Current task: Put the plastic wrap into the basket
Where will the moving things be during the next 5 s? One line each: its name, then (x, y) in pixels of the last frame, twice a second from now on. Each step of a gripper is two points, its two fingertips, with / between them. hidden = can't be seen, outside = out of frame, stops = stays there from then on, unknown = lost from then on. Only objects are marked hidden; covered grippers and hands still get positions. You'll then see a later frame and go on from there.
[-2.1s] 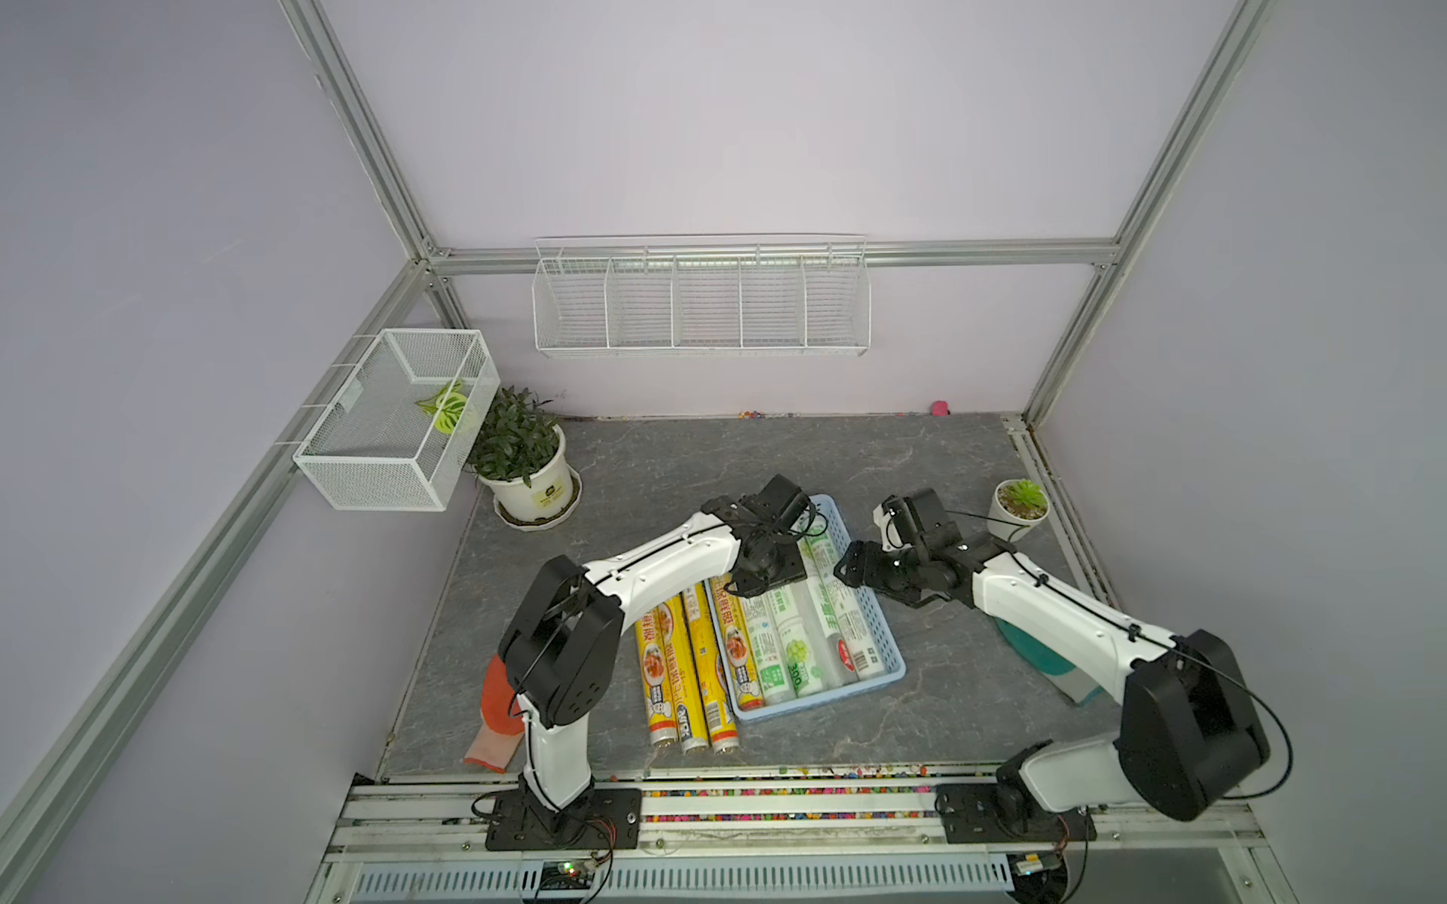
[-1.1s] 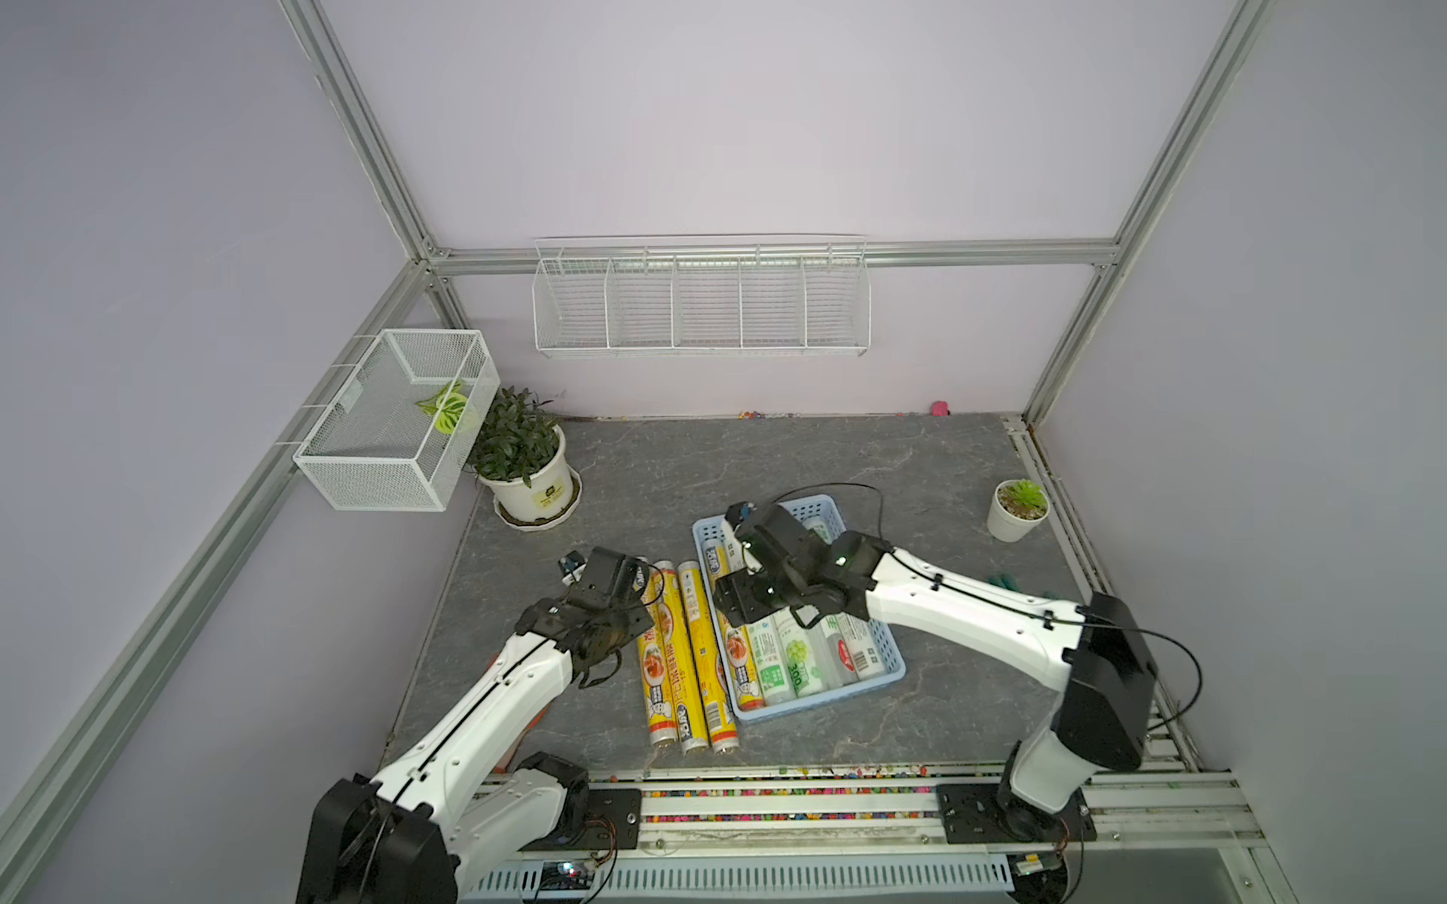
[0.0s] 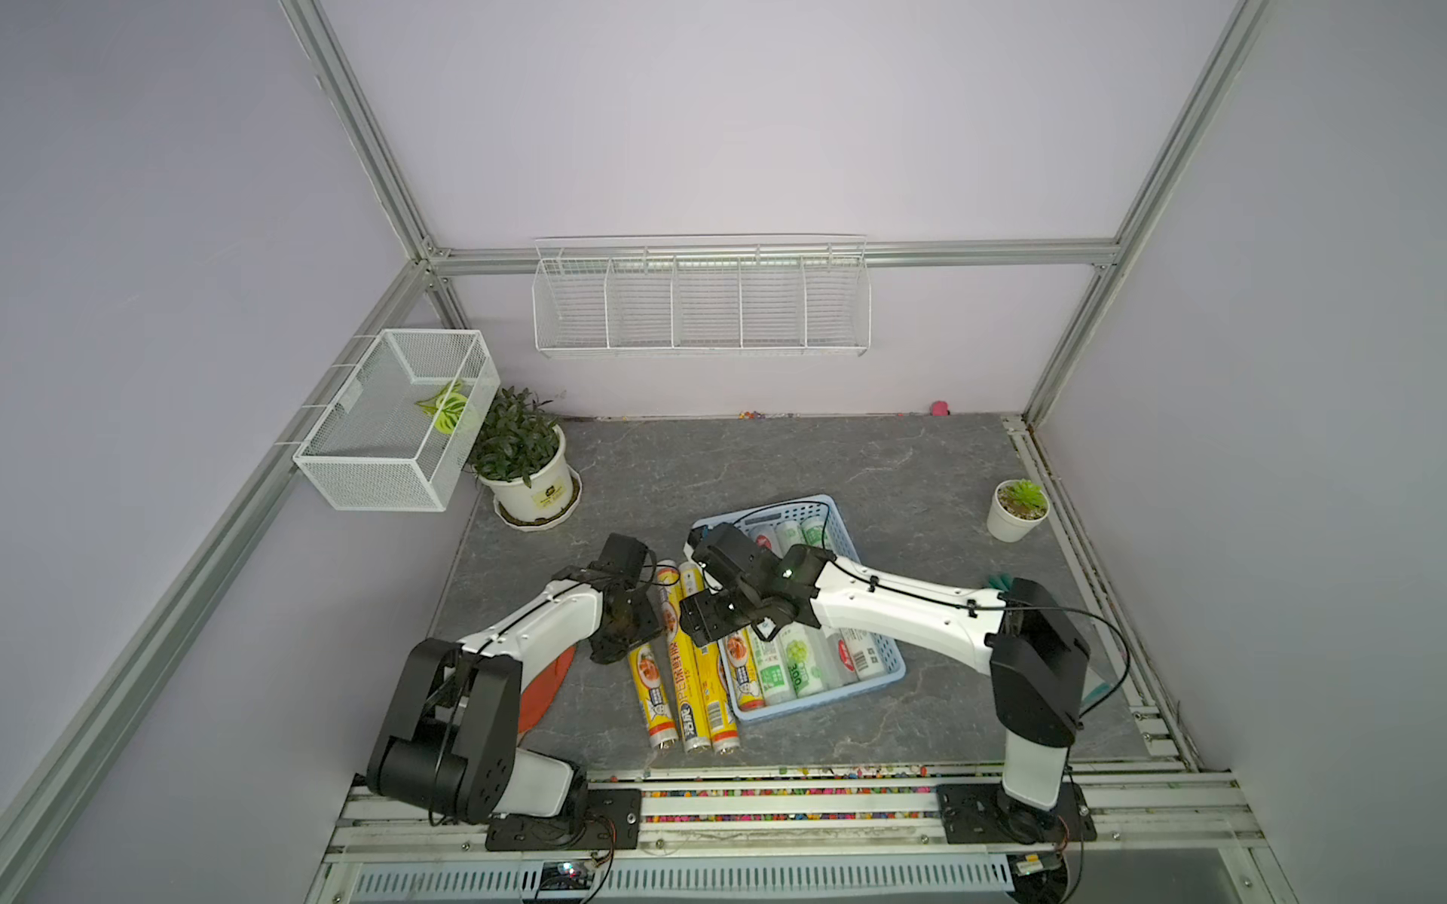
yellow plastic wrap roll: (642, 655) (632, 651) (677, 587) (774, 551) (819, 558) (834, 581) stops
left gripper: (622, 653)/(653, 642) (614, 641)/(643, 632) (661, 575)/(686, 566) (758, 538)/(786, 531) (801, 540)/(829, 533) (812, 557)/(839, 548) (815, 569)/(842, 560) (816, 578)/(843, 569) (811, 575)/(842, 566) (784, 565)/(815, 555) (702, 587)/(729, 575)
right gripper: (696, 644)/(683, 608) (708, 636)/(695, 598) (767, 608)/(761, 567) (853, 592)/(855, 556) (880, 588)/(891, 558) (874, 590)/(895, 564) (871, 589)/(893, 564) (868, 587)/(891, 563) (868, 584)/(891, 559) (849, 566)/(870, 542) (769, 582)/(777, 551)

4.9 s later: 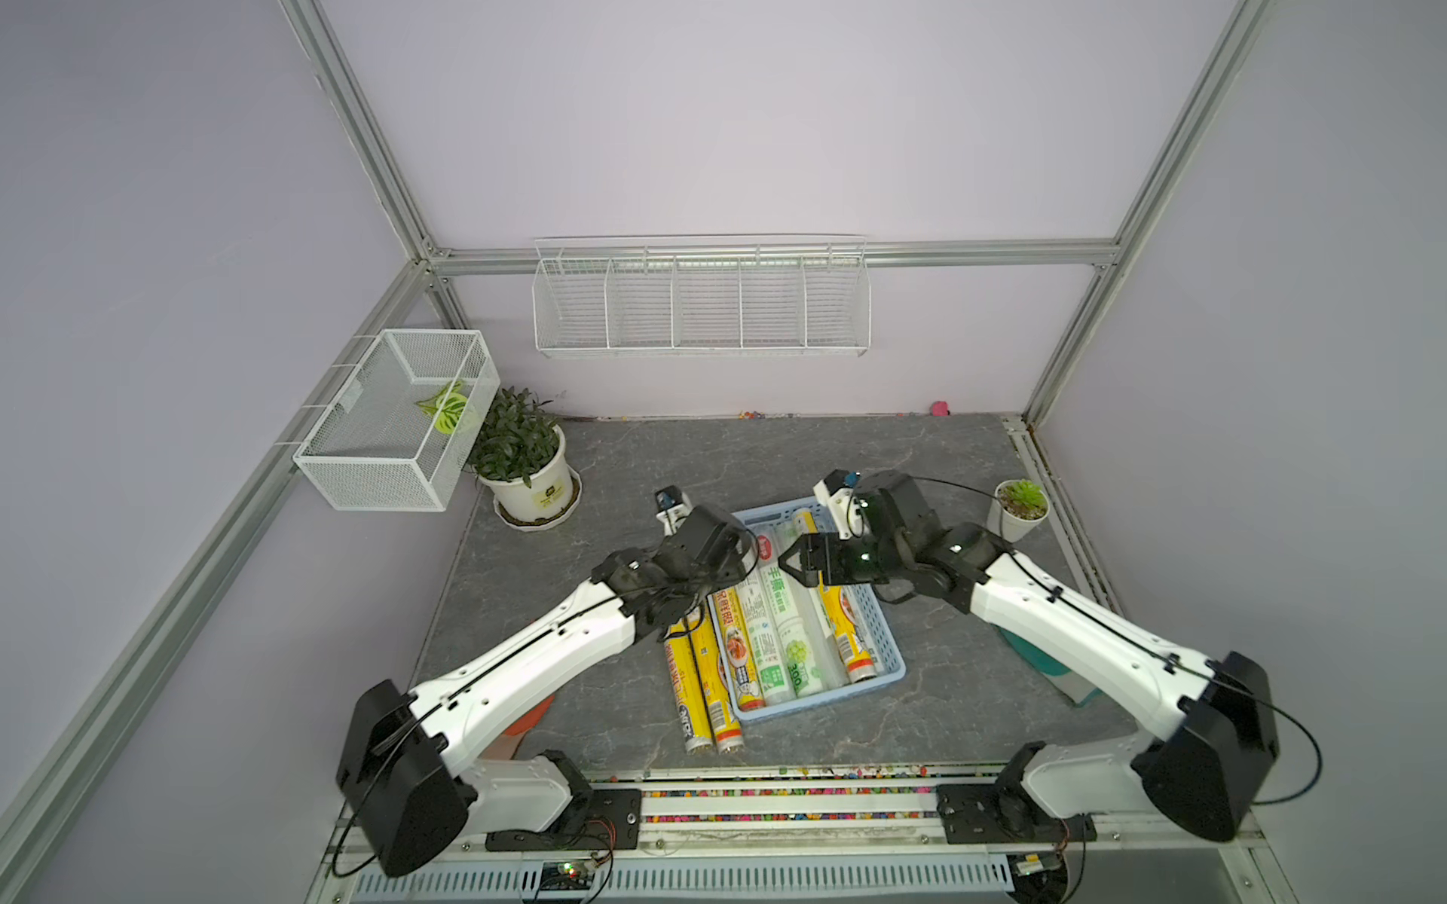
yellow plastic wrap roll: (681, 653) (681, 653) (681, 653) (680, 653) (670, 655) (662, 658) (653, 655) (694, 583) (787, 583) (800, 597) (803, 599)
left gripper: (721, 574)/(748, 560) (635, 635)/(661, 626) (656, 633)/(681, 626) (658, 640)/(687, 631) (652, 642)/(681, 633) (647, 644)/(676, 635) (635, 637)/(665, 631) (678, 567)/(705, 560) (766, 563)/(796, 554) (780, 574)/(807, 563) (782, 581)/(809, 570)
right gripper: (782, 570)/(796, 540) (721, 626)/(707, 590) (715, 633)/(701, 595) (717, 638)/(703, 597) (717, 643)/(705, 603) (719, 644)/(705, 603) (721, 640)/(710, 599) (782, 599)/(775, 558) (843, 583)/(852, 547) (834, 585)/(848, 554) (825, 592)/(839, 563)

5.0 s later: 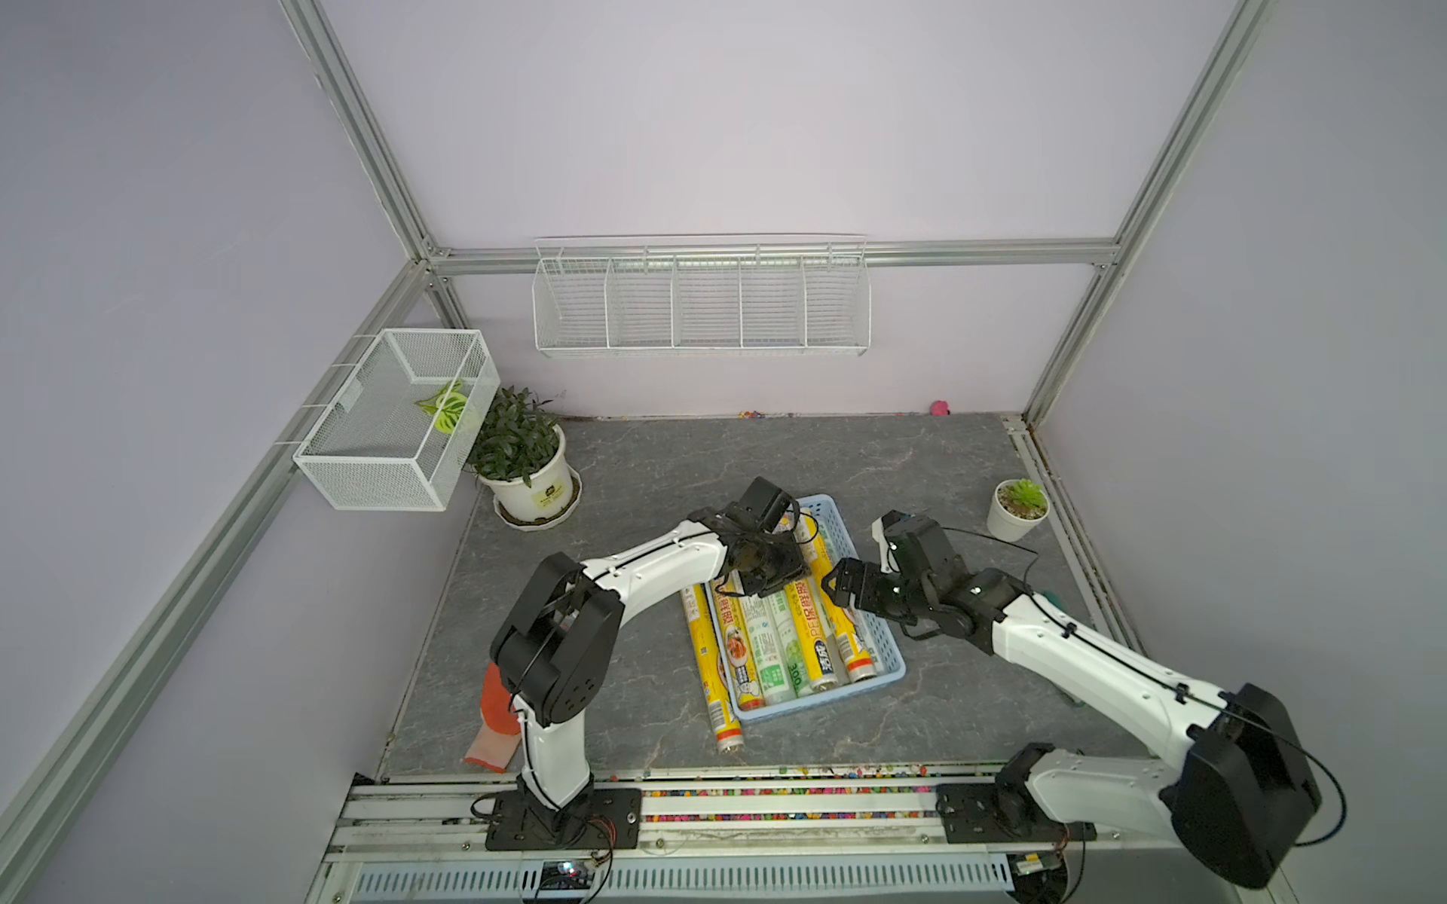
yellow plastic wrap roll: (705, 655) (705, 655) (705, 655) (705, 655) (705, 655) (705, 655) (705, 655) (705, 655) (689, 661) (667, 670) (666, 671)
left gripper: (782, 581)/(809, 570) (781, 580)/(809, 569) (779, 579)/(809, 568) (769, 567)/(800, 556) (710, 573)/(736, 574) (650, 604)/(674, 631) (667, 617)/(687, 642) (682, 628)/(704, 639) (667, 650)/(697, 639) (648, 669)/(681, 654) (649, 675)/(683, 659)
right gripper: (825, 592)/(839, 563) (826, 592)/(840, 563) (827, 592)/(841, 563) (825, 590)/(841, 560) (782, 594)/(788, 561) (724, 631)/(711, 591) (719, 636)/(706, 594) (720, 637)/(709, 594) (724, 637)/(713, 594) stops

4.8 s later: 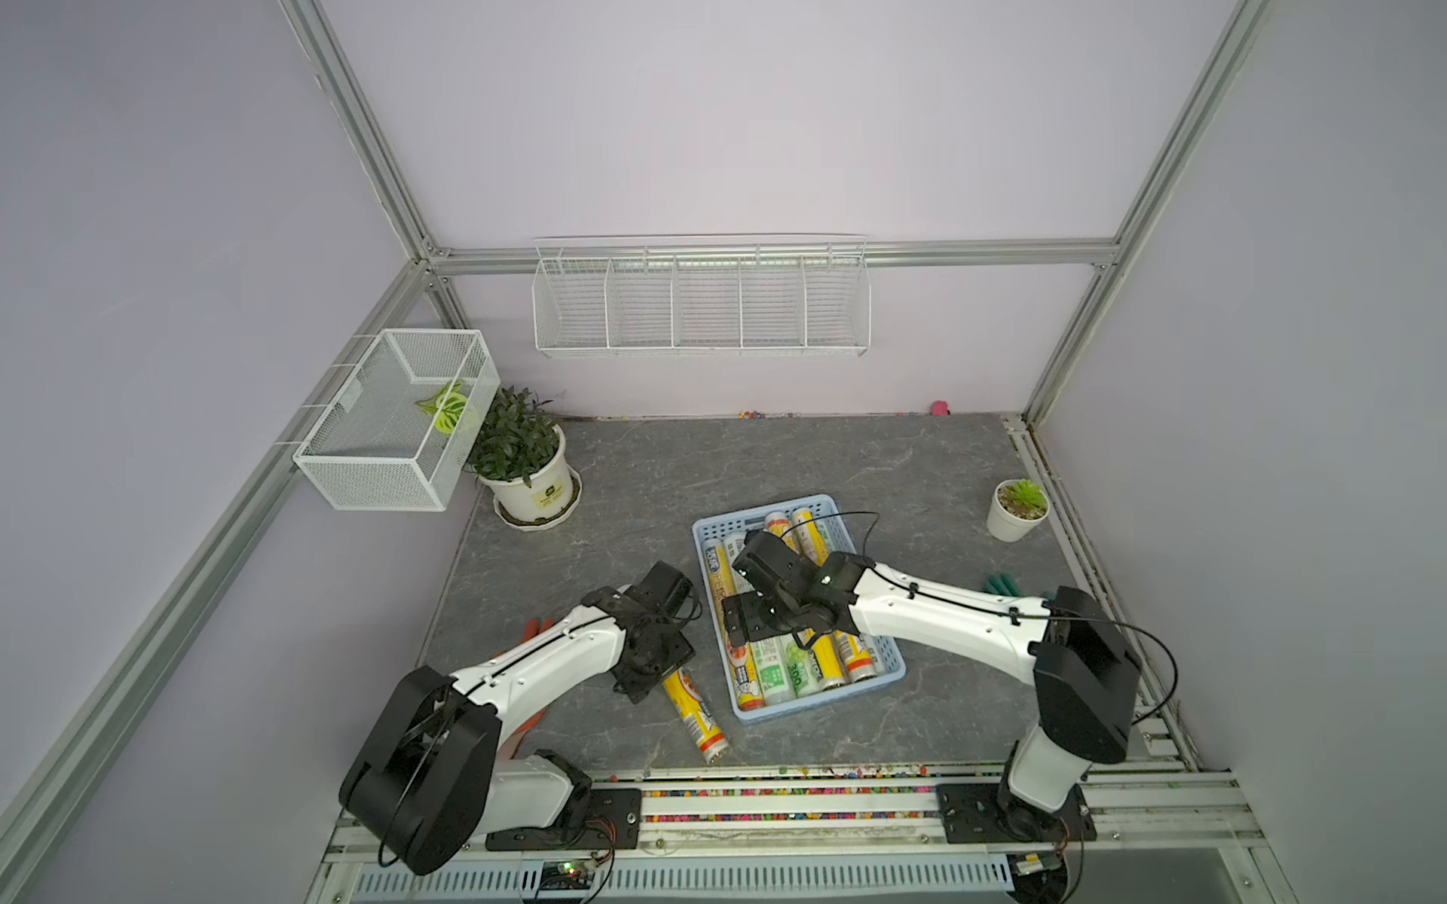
yellow plastic wrap roll: (667, 671) (665, 671) (653, 631) (719, 570) (753, 591) (769, 603) stops
left gripper: (649, 676)/(683, 660) (649, 673)/(683, 658) (640, 637)/(672, 624) (705, 572)/(735, 565) (738, 586)/(767, 580) (752, 596)/(781, 589) (753, 600)/(784, 592) (752, 598)/(785, 589) (748, 590)/(785, 581) (713, 548)/(738, 566) (575, 556)/(612, 559)
right gripper: (732, 644)/(721, 601) (728, 646)/(717, 606) (744, 635)/(732, 594) (812, 601)/(809, 558) (820, 606)/(819, 563) (820, 609)/(820, 566) (820, 612)/(820, 569) (824, 611)/(825, 569) (830, 608)/(832, 565) (880, 580)/(885, 541) (939, 552)/(972, 534)

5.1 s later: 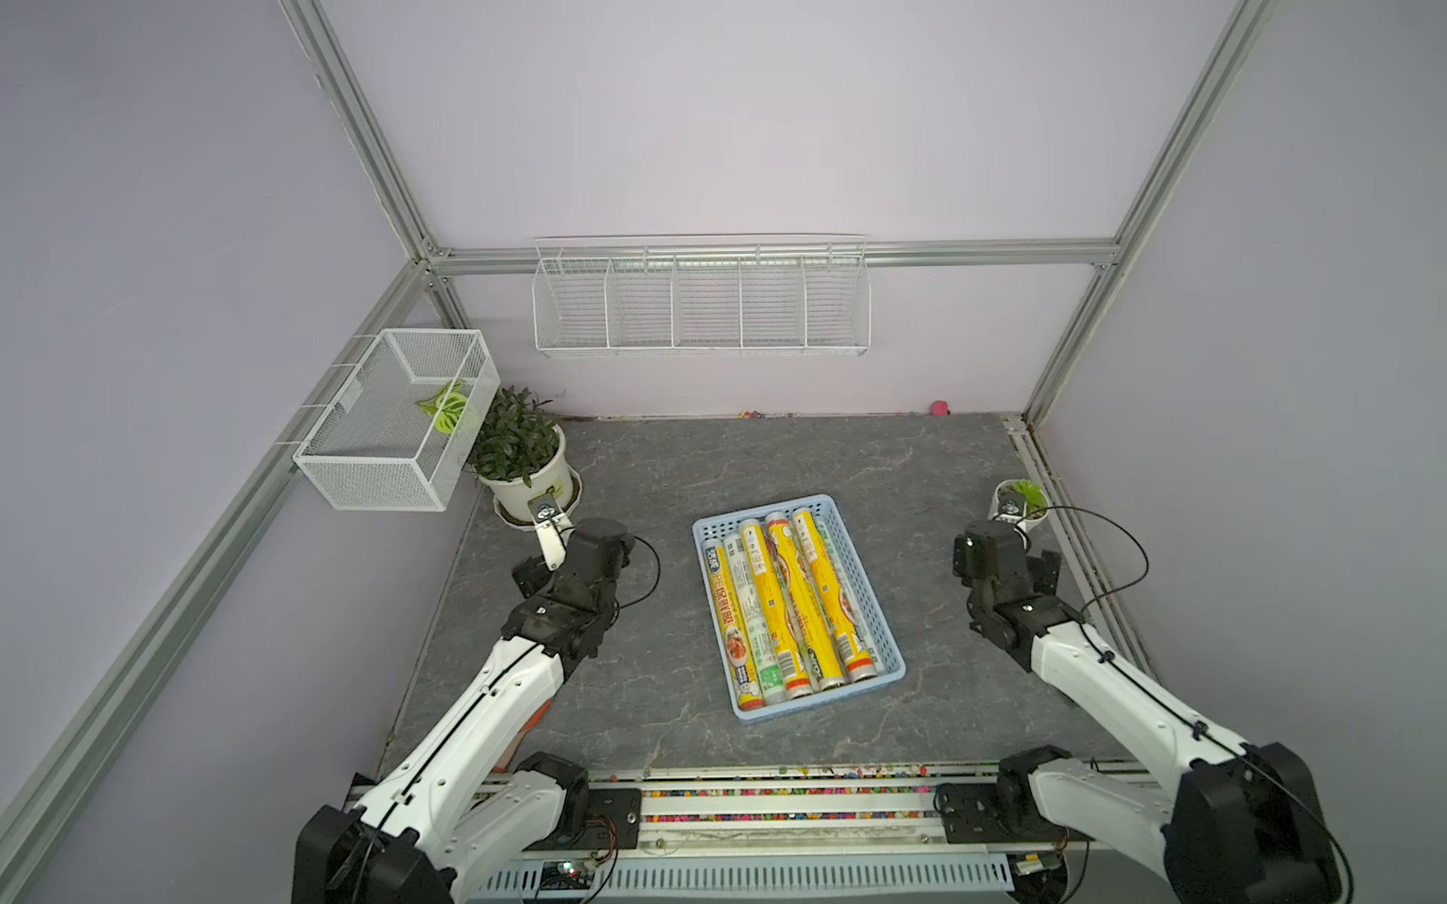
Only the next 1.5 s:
left gripper: (520, 567)/(565, 558) (518, 583)/(563, 574) (520, 556)/(601, 529) (516, 558)/(595, 533)

